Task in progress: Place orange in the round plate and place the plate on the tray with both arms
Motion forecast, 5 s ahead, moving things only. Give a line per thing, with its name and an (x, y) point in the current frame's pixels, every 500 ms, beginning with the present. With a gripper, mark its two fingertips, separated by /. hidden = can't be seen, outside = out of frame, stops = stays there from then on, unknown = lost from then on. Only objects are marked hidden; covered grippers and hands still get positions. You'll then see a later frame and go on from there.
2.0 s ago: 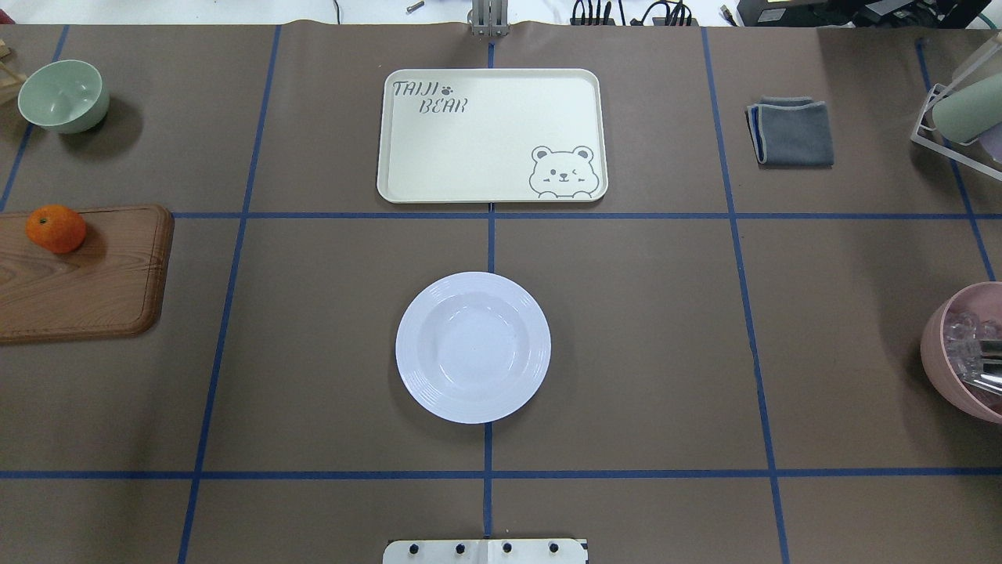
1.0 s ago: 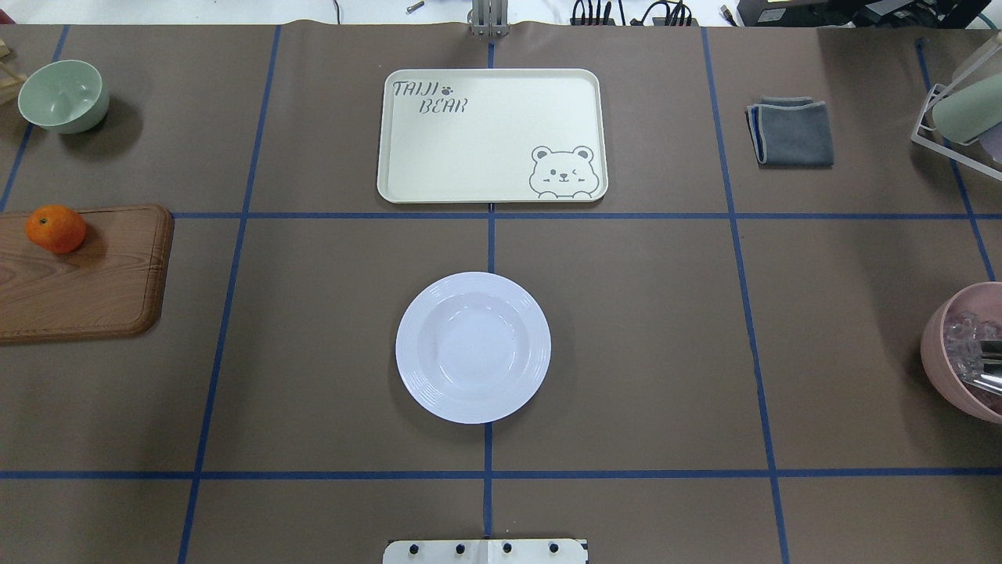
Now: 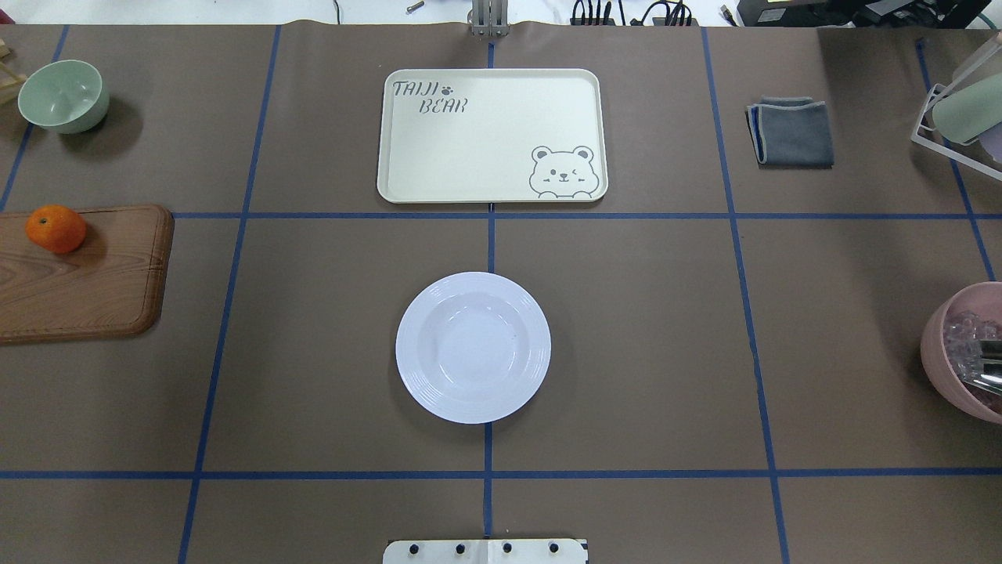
orange: (55, 229) (55, 229) (55, 229) (55, 229) (56, 229) (61, 229) (72, 229) (97, 198) (214, 208) (330, 240) (445, 307)
left gripper: outside outside outside (33, 192)/(29, 183) (66, 218)/(62, 210) (84, 235)/(78, 221) (94, 238)/(89, 222) (121, 206)/(116, 189) (243, 210)/(231, 189) (357, 243)/(341, 215) (460, 325)/(441, 289)
right gripper: outside outside (837, 151)/(841, 162) (773, 181)/(775, 194) (757, 196)/(759, 209) (751, 204)/(755, 216) (751, 205)/(755, 216) (750, 203)/(752, 214) (747, 193)/(746, 208) stops

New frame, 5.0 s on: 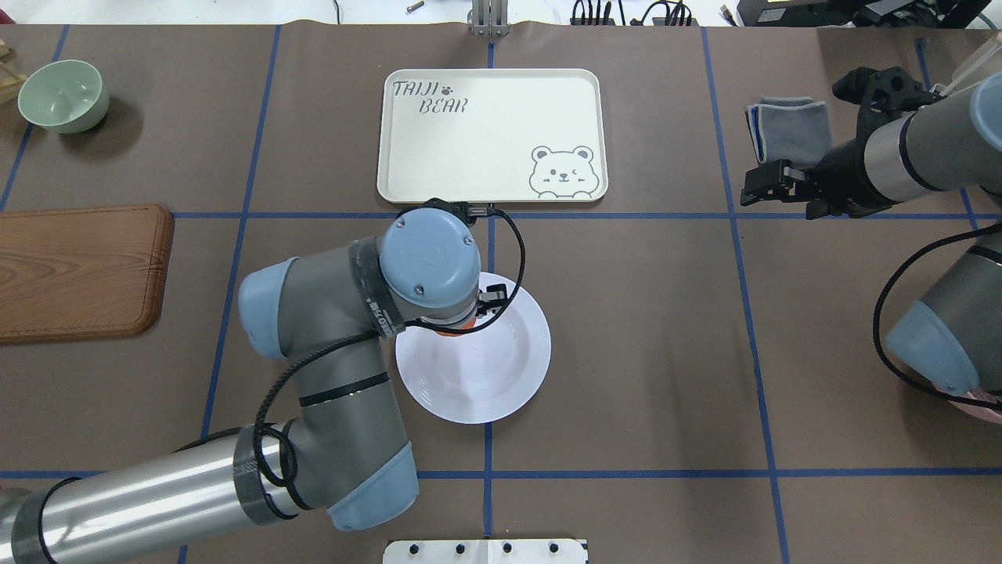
orange: (453, 312) (474, 334) (478, 351) (478, 351) (478, 351) (478, 351) (478, 351) (478, 351) (478, 351) (478, 351) (471, 337)
left gripper: (467, 331)/(448, 295) (497, 337)/(455, 327) (506, 351)/(451, 348) (402, 290)/(369, 279) (297, 228)/(286, 208) (233, 191)/(236, 166) outside outside outside outside outside
right gripper: (744, 186)/(741, 202) (744, 186)/(741, 202) (744, 188)/(741, 204) (718, 193)/(735, 219) (692, 199)/(729, 234) (657, 226)/(698, 262) (608, 286)/(632, 309) (559, 346)/(565, 356) (537, 368)/(539, 376) (523, 382)/(522, 390) (511, 376)/(510, 385)

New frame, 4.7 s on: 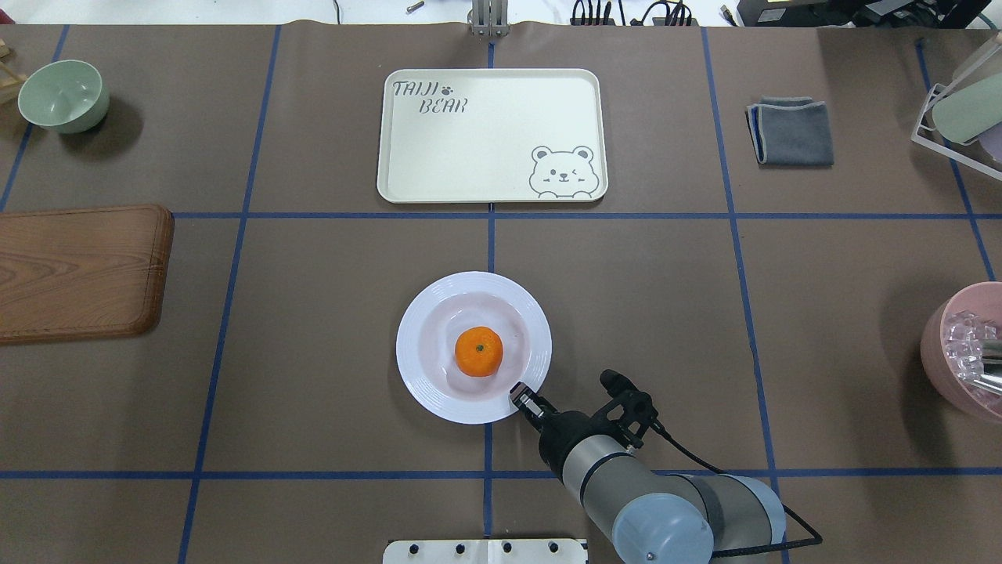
orange: (478, 351) (464, 323) (450, 295) (438, 268) (438, 238) (454, 143) (473, 95) (485, 82) (486, 89) stops
white round plate: (473, 346) (464, 329) (454, 312) (446, 294) (448, 257) (460, 159) (474, 107) (484, 93) (484, 101) stops
right gripper: (515, 389)/(514, 396) (508, 365)/(506, 373) (500, 341)/(499, 350) (494, 316)/(494, 325) (496, 282)/(496, 291) (500, 185)/(500, 194) (503, 122)/(503, 136) (504, 102)/(504, 118) (485, 117)/(487, 130) (469, 129)/(473, 143) (511, 135)/(511, 150)

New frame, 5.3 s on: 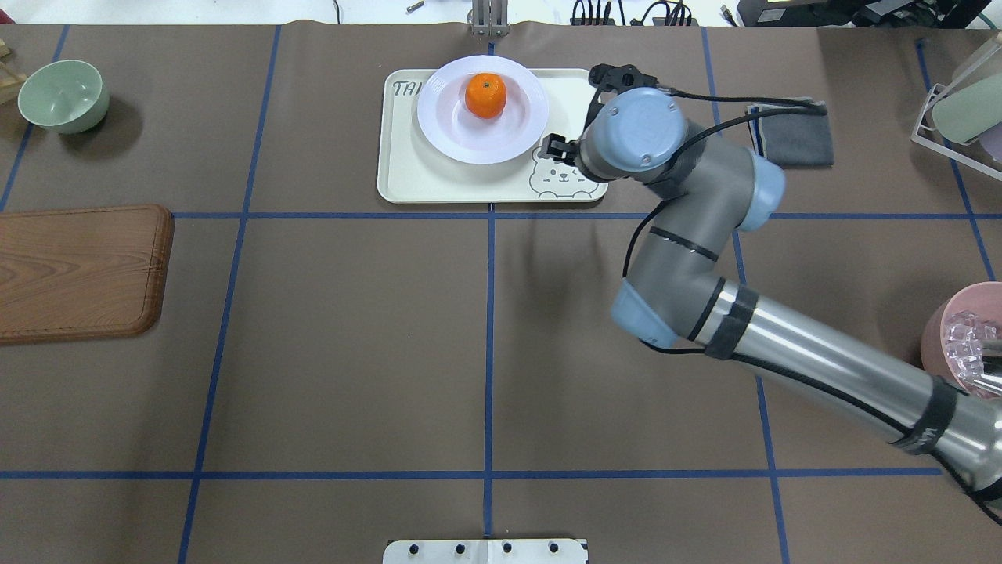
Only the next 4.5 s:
right gripper: (546, 139)/(542, 154) (824, 102)/(825, 121) outside outside outside outside outside outside outside outside

